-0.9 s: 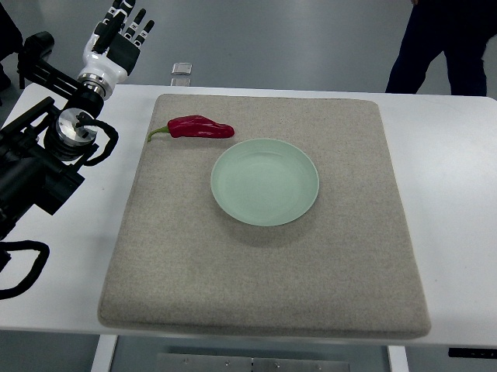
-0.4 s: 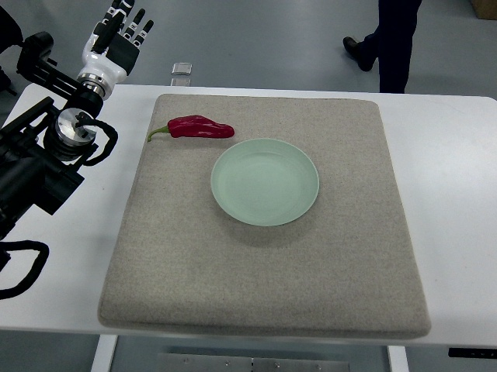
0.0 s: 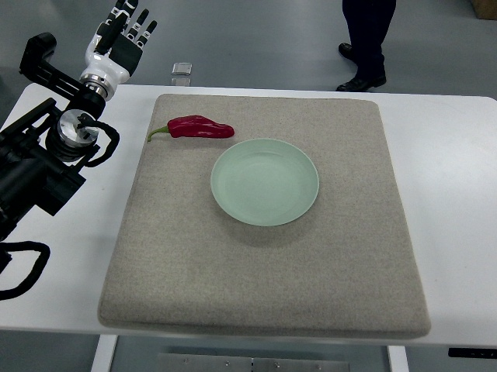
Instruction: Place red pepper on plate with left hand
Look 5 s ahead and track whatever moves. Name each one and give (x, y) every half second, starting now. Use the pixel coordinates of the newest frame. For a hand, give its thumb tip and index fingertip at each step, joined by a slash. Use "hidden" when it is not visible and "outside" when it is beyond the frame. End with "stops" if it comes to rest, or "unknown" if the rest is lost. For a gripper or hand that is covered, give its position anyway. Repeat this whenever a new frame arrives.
red pepper: (196, 128) (196, 128) (196, 128) (196, 128) (196, 128) (196, 128) (196, 128) (196, 128) (194, 130) (194, 131) (212, 126)
left robot hand: (124, 15)/(123, 0) (124, 16)/(123, 0) (137, 24)/(136, 2) (198, 38)/(178, 2) (211, 97)/(209, 44) (205, 117)/(213, 68) (199, 136)/(217, 92) (197, 143)/(217, 109) (196, 142)/(213, 121) (197, 137)/(210, 124) (215, 132)/(227, 119)

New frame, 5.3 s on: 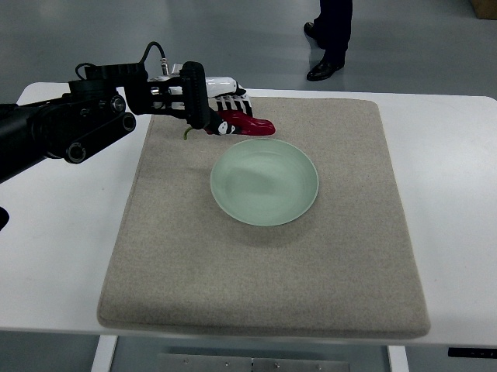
red pepper: (236, 124) (271, 150) (266, 157) (265, 160) (264, 164) stops
left robot hand: (238, 130)/(252, 116) (274, 157)/(290, 144) (267, 166)/(283, 153) (264, 166)/(284, 149) (261, 167)/(285, 146) (258, 167)/(286, 142) (221, 104)/(233, 65) (195, 53)/(186, 17) (177, 11)/(158, 0) (168, 12)/(161, 0) (167, 30)/(171, 6)

